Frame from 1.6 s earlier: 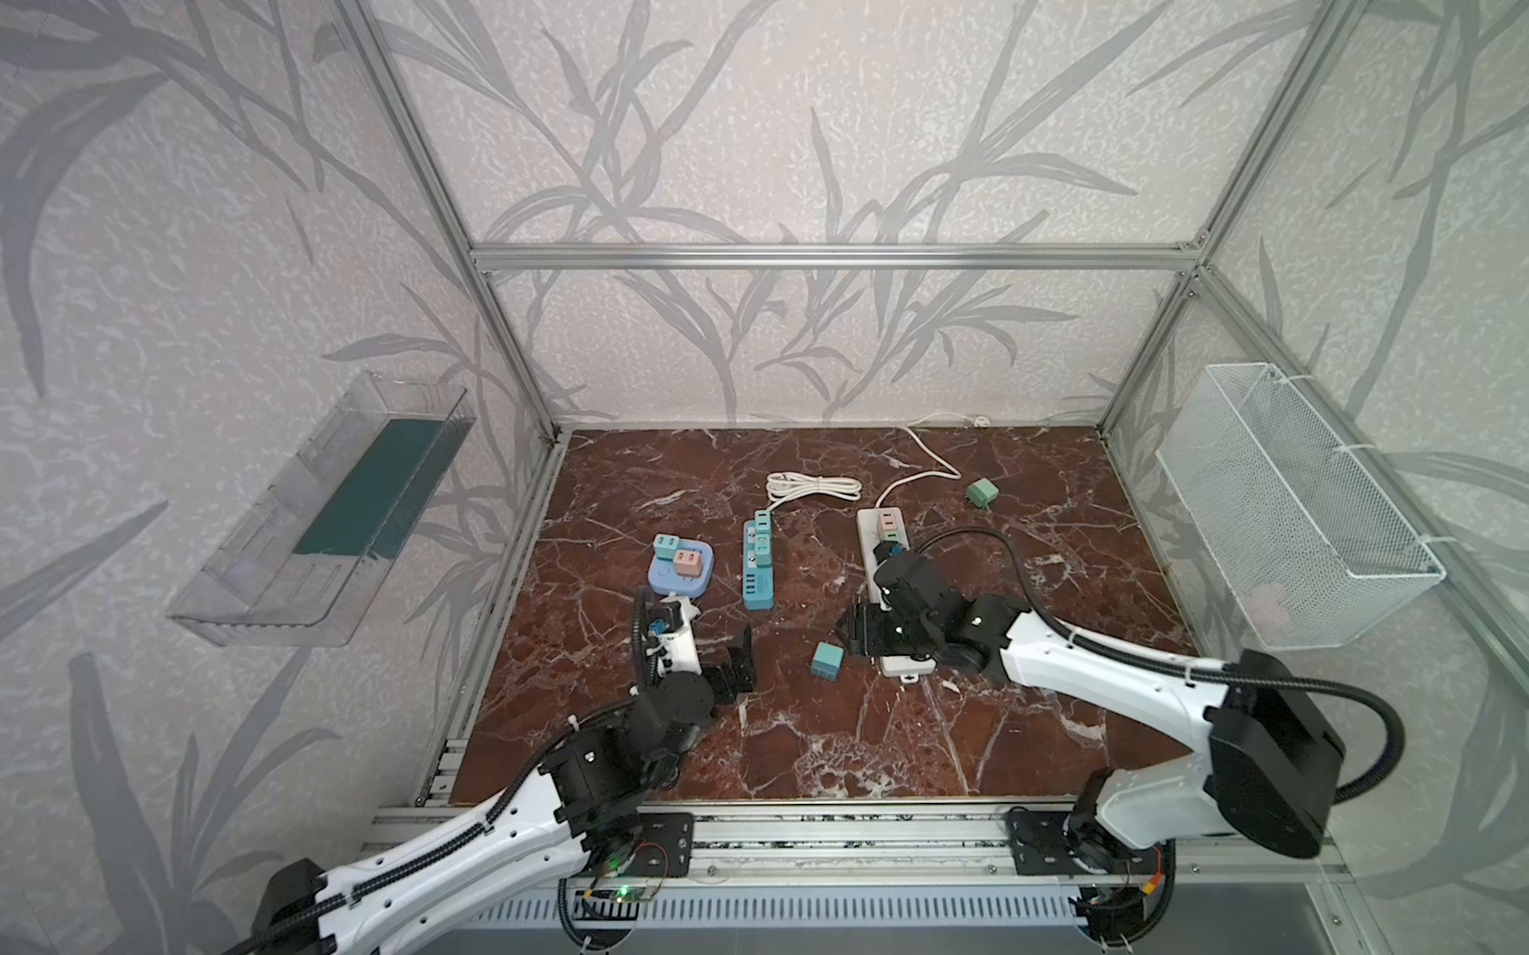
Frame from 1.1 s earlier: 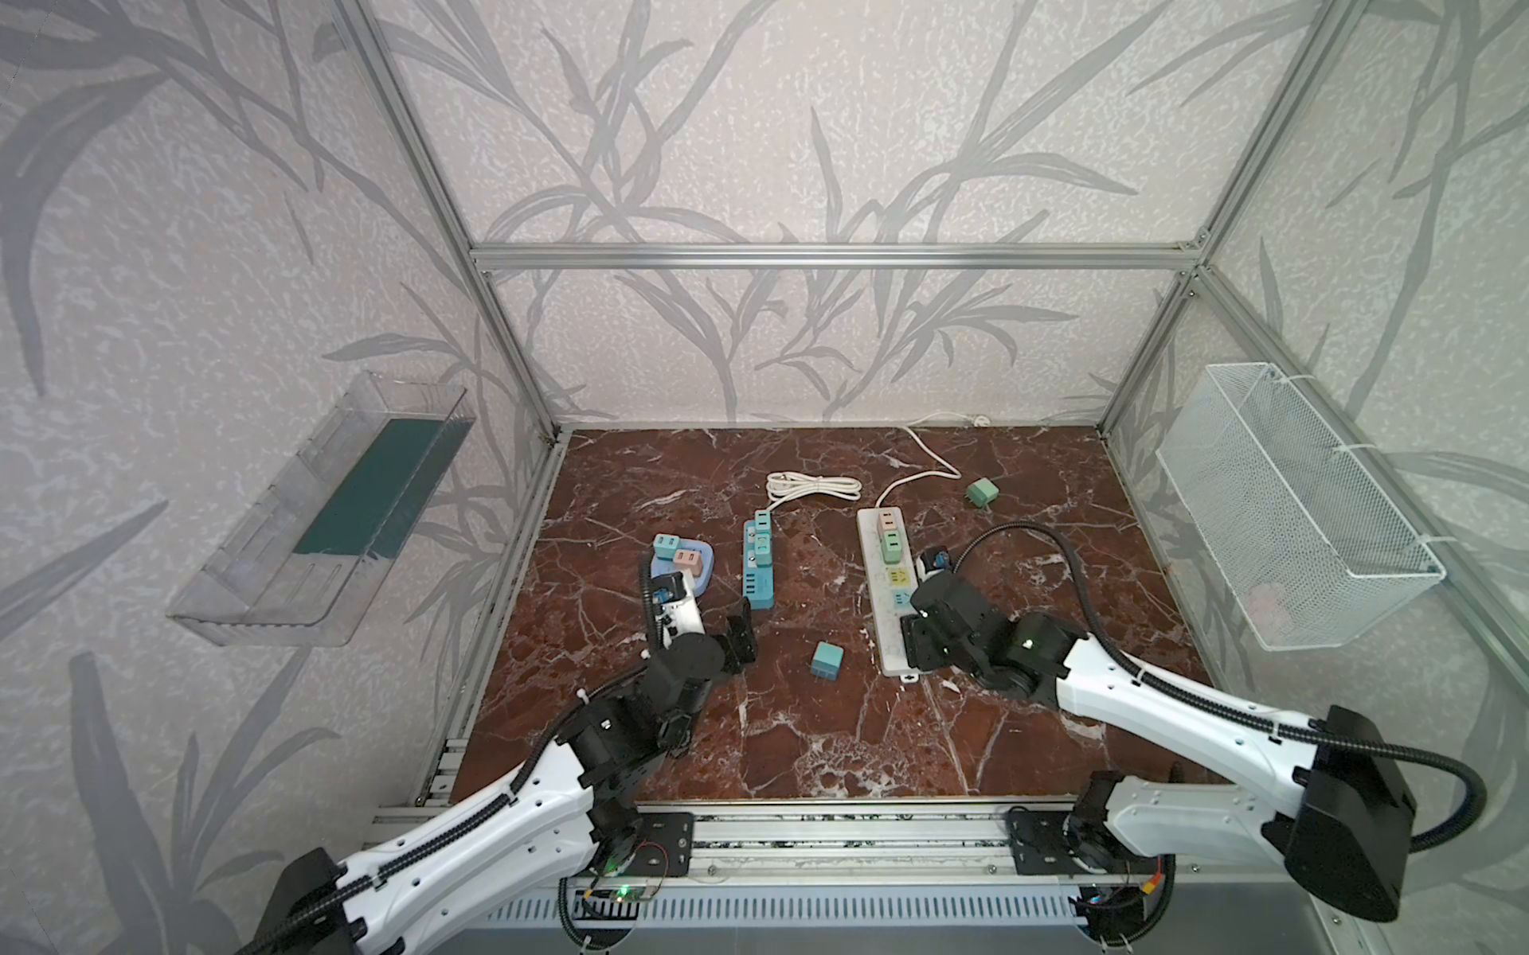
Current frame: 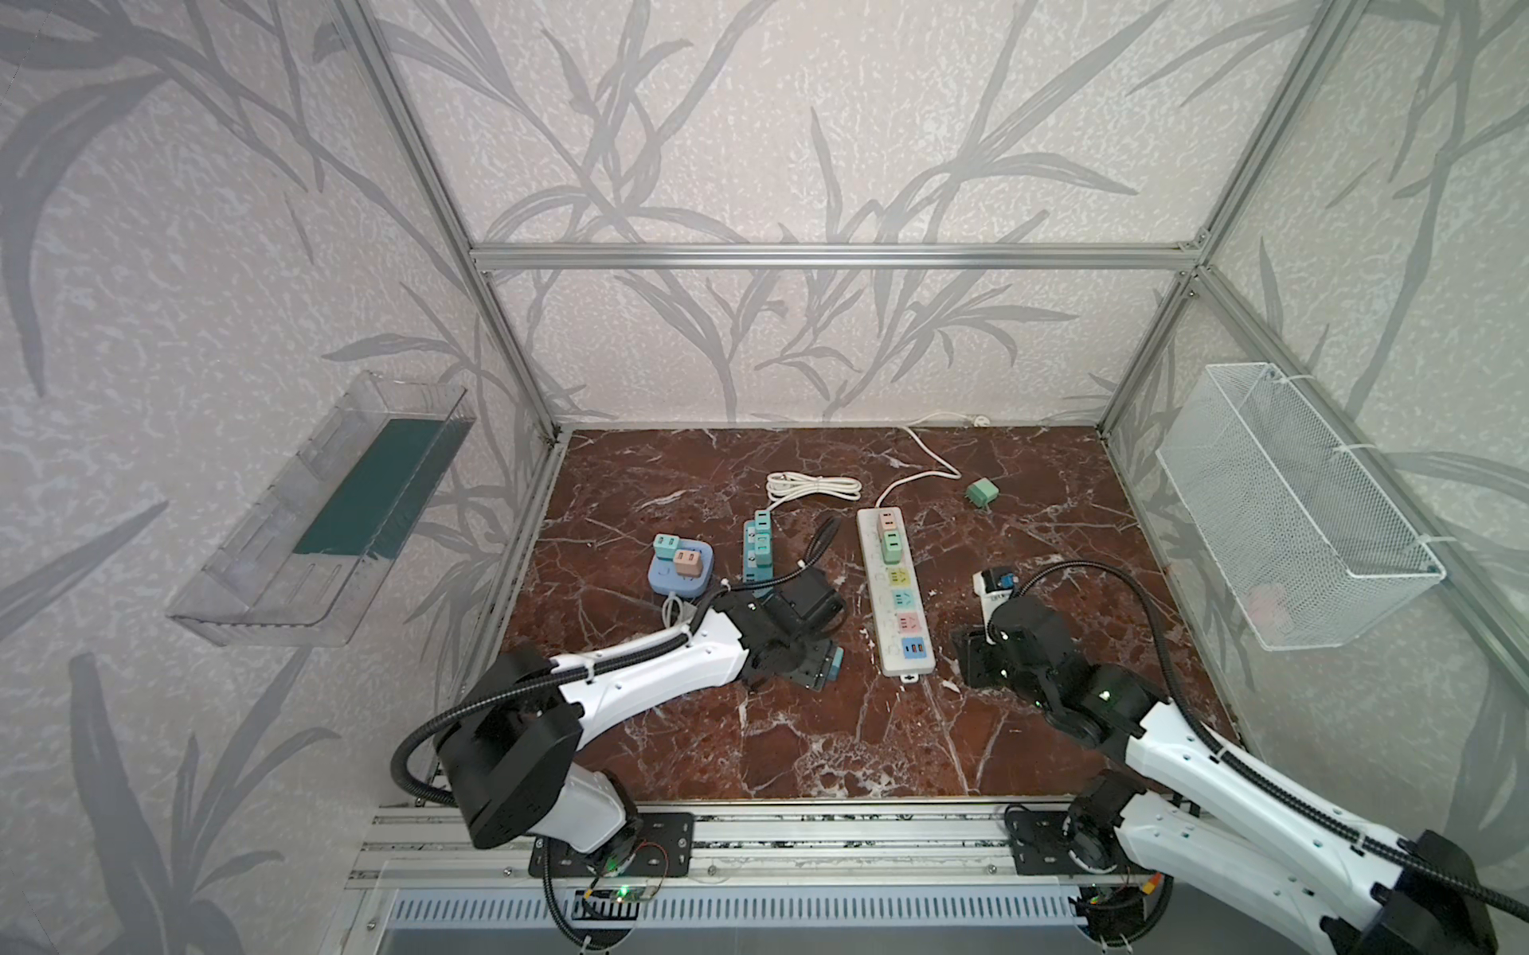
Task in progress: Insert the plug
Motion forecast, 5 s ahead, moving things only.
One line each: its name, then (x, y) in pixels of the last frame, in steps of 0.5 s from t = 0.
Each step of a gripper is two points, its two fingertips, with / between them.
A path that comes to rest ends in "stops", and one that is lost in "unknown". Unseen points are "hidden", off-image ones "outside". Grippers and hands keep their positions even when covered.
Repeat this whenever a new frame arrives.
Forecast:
teal plug: (827, 659) hidden hidden hidden (848, 654) (867, 656) (884, 652) (888, 644) (901, 606) hidden hidden
left gripper: (807, 649)/(829, 676) (810, 655)/(835, 679) (813, 661)/(841, 682) (817, 664)/(843, 683) (832, 651)/(853, 670) (856, 647)/(873, 668) (870, 645)/(889, 666) (857, 642)/(883, 671) (784, 656)/(829, 682) (736, 654)/(791, 661) (719, 648)/(775, 654)
right gripper: (960, 664)/(963, 633) (955, 665)/(958, 635) (950, 666)/(953, 637) (948, 668)/(951, 640) (937, 667)/(934, 638) (913, 668)/(900, 637) (891, 666)/(882, 635) (895, 656)/(885, 632) (900, 618)/(892, 596) (896, 599)/(901, 575) (888, 589)/(896, 565)

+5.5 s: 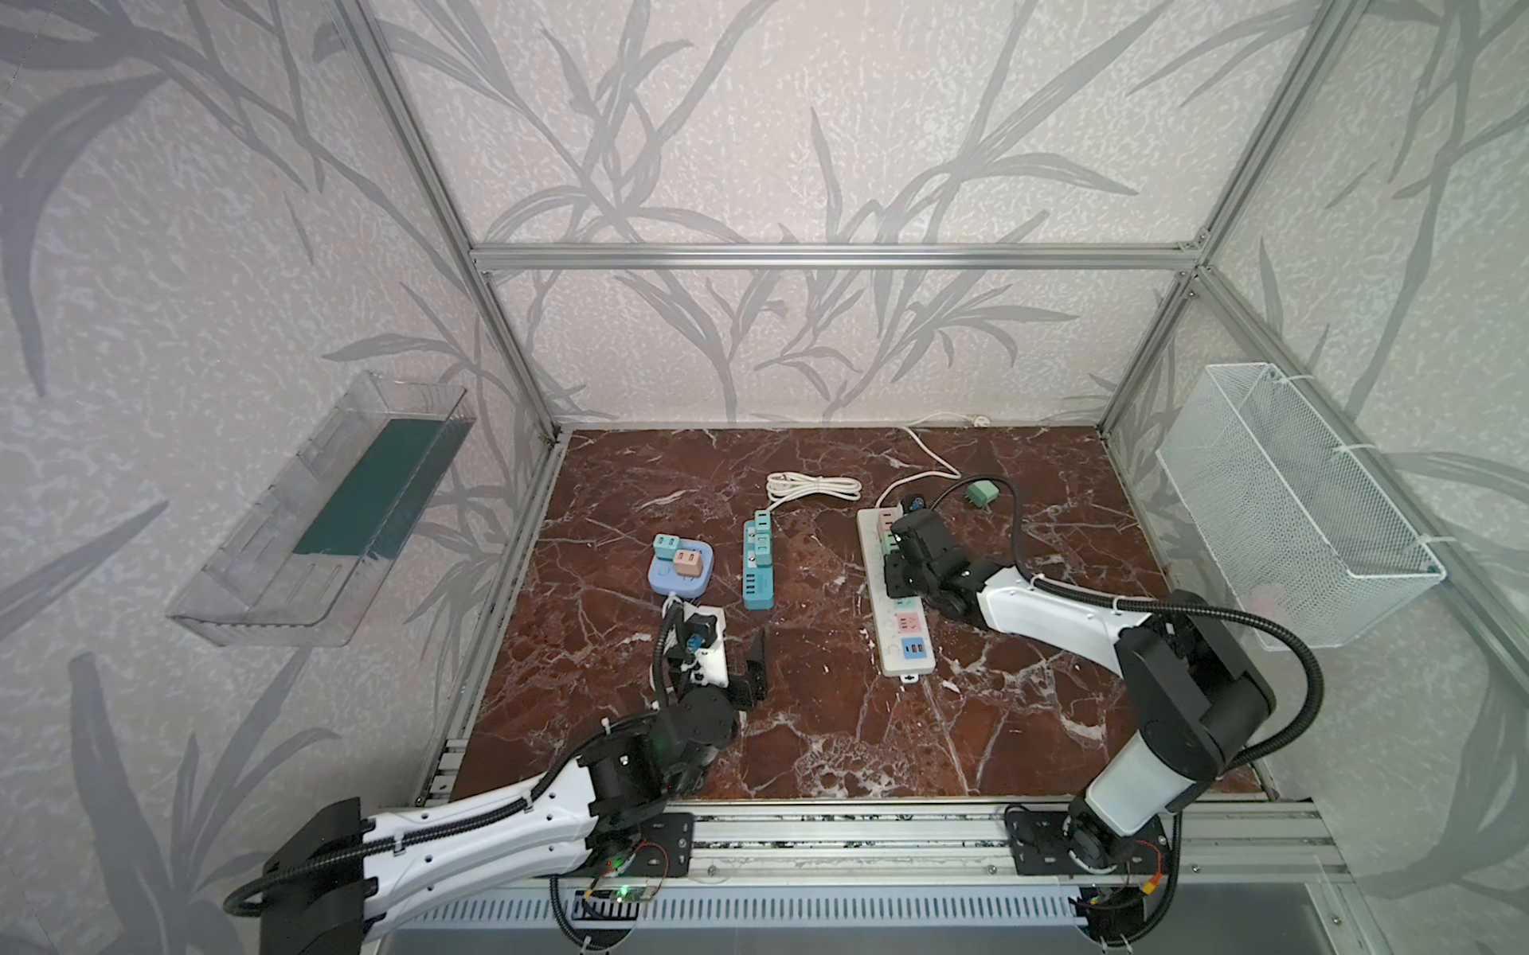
right gripper: (886, 585)/(896, 561) (884, 585)/(896, 561) (879, 587)/(898, 566) (879, 587)/(901, 566) (895, 563)/(904, 535) (898, 565)/(904, 536) (912, 555)/(925, 533) (940, 526)/(960, 515) (968, 497)/(996, 497) (956, 515)/(982, 511) (944, 533)/(967, 526)

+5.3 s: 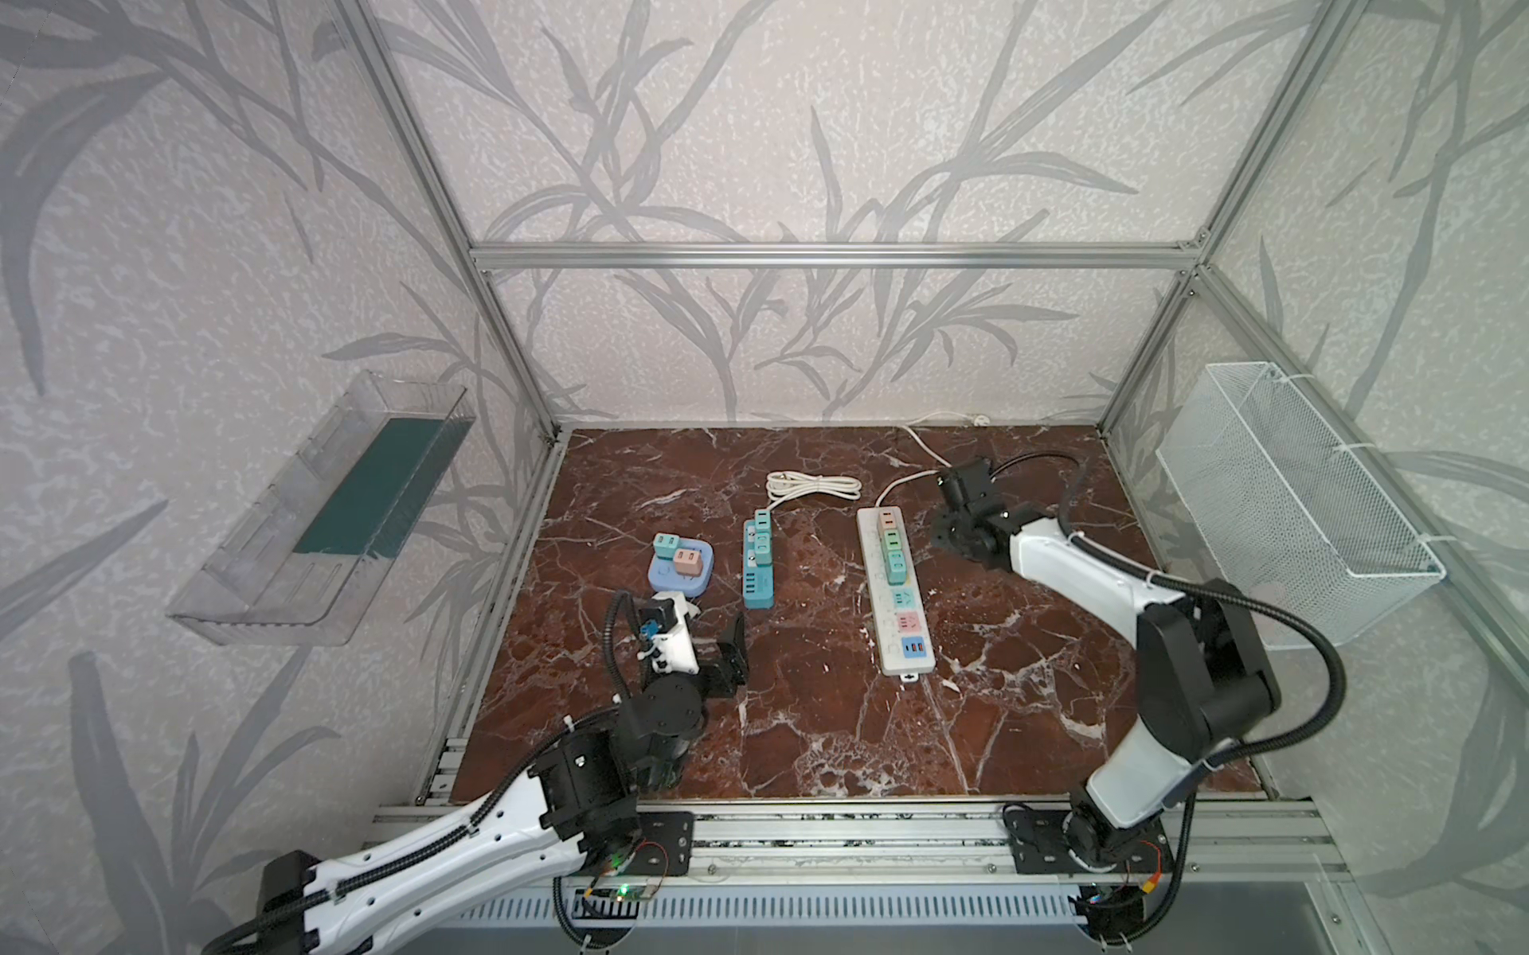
green plug: hidden hidden hidden hidden hidden (827, 685) hidden hidden hidden (874, 664) (885, 654)
left gripper: (683, 616)/(741, 614) (664, 621)/(722, 616) (662, 623)/(719, 621) (670, 621)/(728, 619) (724, 637)/(771, 643) (807, 664)/(839, 683) (814, 681)/(844, 700) (828, 679)/(854, 700) (847, 665)/(867, 688) (862, 654)/(878, 678) (857, 648)/(877, 670)
right gripper: (937, 544)/(958, 535) (824, 685)/(836, 664) (822, 697)/(834, 673) (817, 712)/(824, 680) (859, 694)/(858, 660) (932, 652)/(922, 621) (939, 664)/(934, 633) (935, 670)/(929, 639) (924, 672)/(911, 643) (909, 673)/(894, 645) (892, 669)/(883, 643)

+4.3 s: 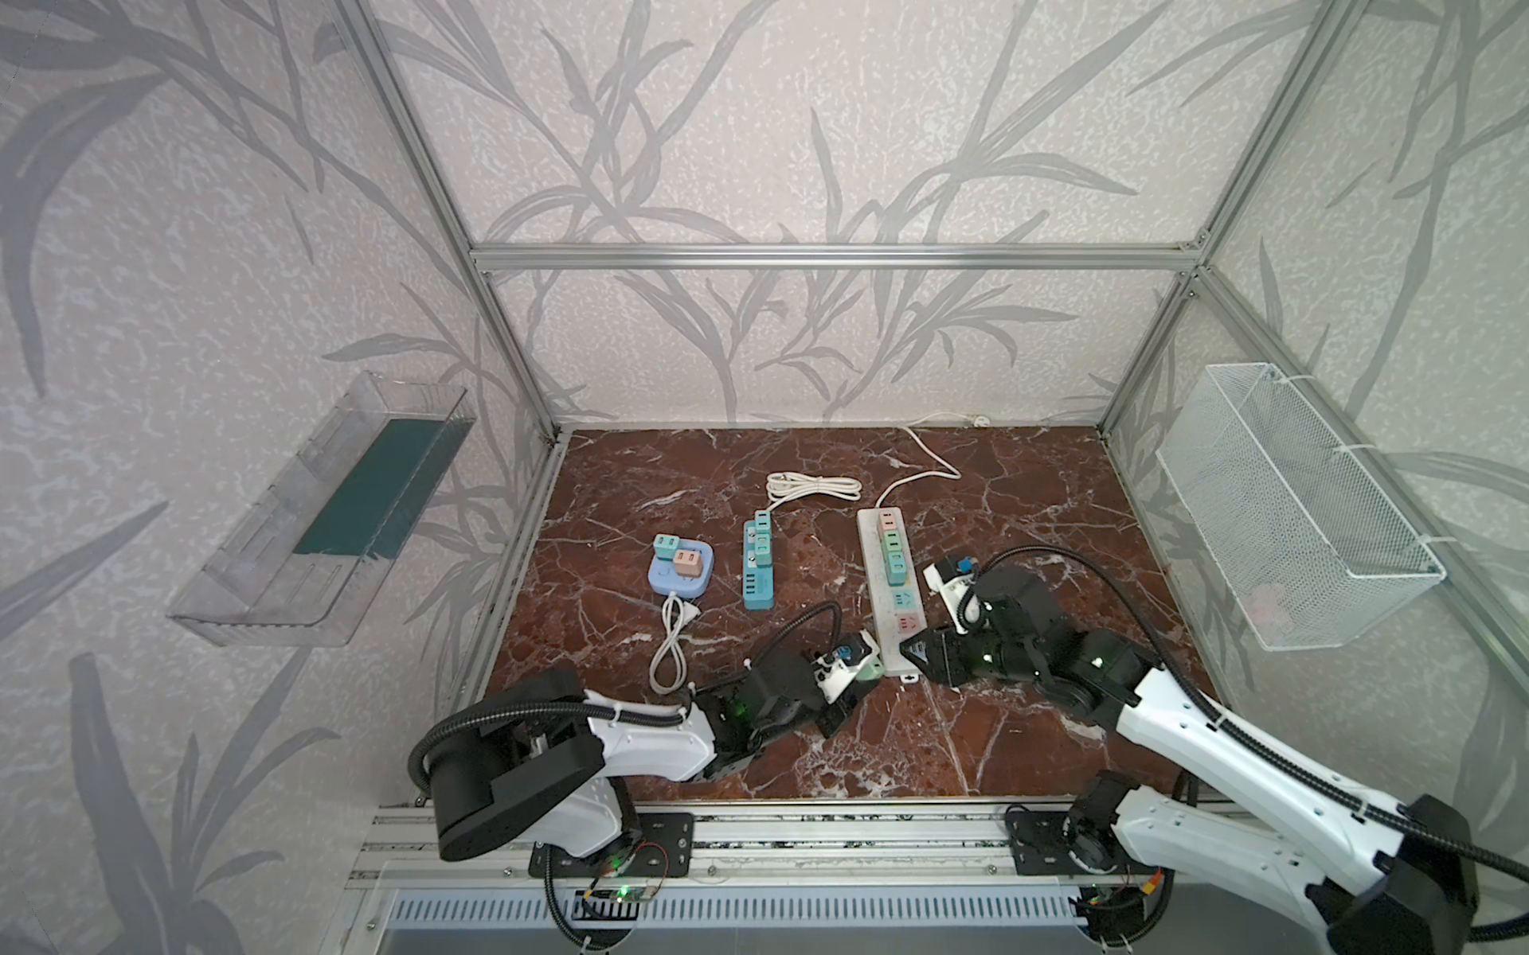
green plug: (870, 666) (882, 660) (890, 641) (897, 618) (903, 599) stops
left gripper: (858, 657)/(874, 680) (868, 651)/(884, 674) (818, 643)/(848, 659) (754, 635)/(800, 642) (701, 628)/(761, 628) (696, 629)/(756, 629) (691, 630)/(751, 630) (688, 629)/(748, 629) (688, 626)/(748, 625) (688, 623)/(748, 621) (661, 618)/(726, 615)
right gripper: (917, 673)/(901, 645) (895, 673)/(885, 647) (893, 656)/(888, 629) (896, 634)/(895, 607) (898, 616)/(901, 589) (895, 614)/(900, 588) (893, 612)/(899, 586) (894, 608)/(901, 581) (902, 601)/(907, 573) (910, 594)/(914, 564) (927, 597)/(928, 566)

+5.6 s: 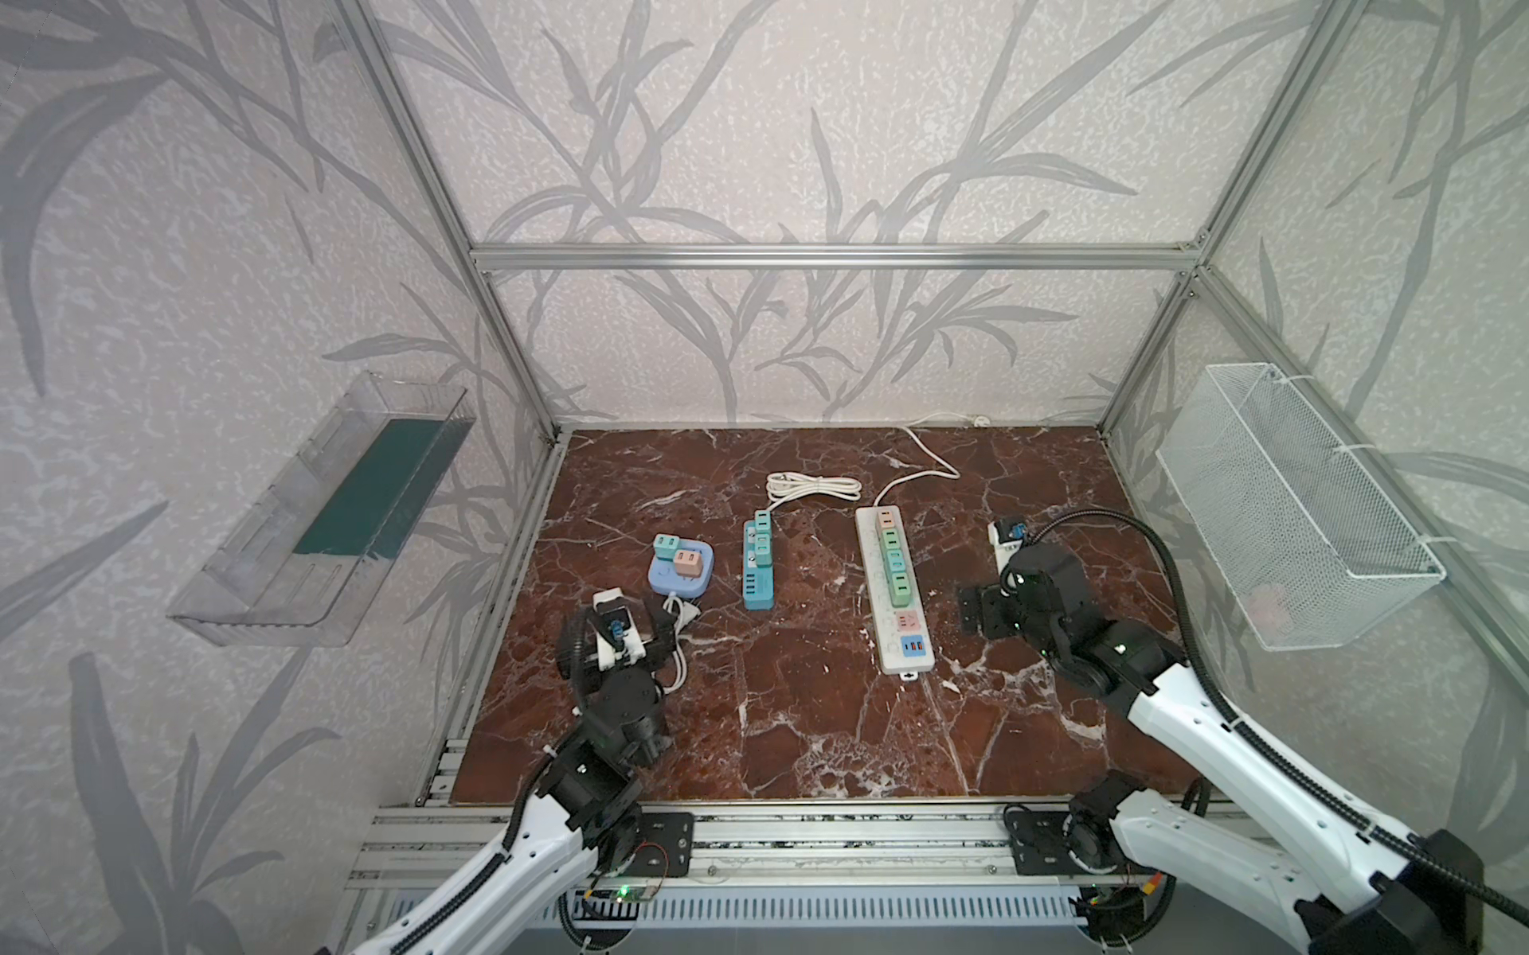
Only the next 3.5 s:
left gripper: (578, 611)/(662, 606) (573, 597)/(655, 580) (580, 584)/(660, 570) (586, 571)/(666, 560) stops
right gripper: (963, 621)/(960, 590) (977, 621)/(977, 587) (976, 620)/(977, 586) (975, 619)/(977, 585) (976, 614)/(979, 582) (980, 603)/(983, 574) stops

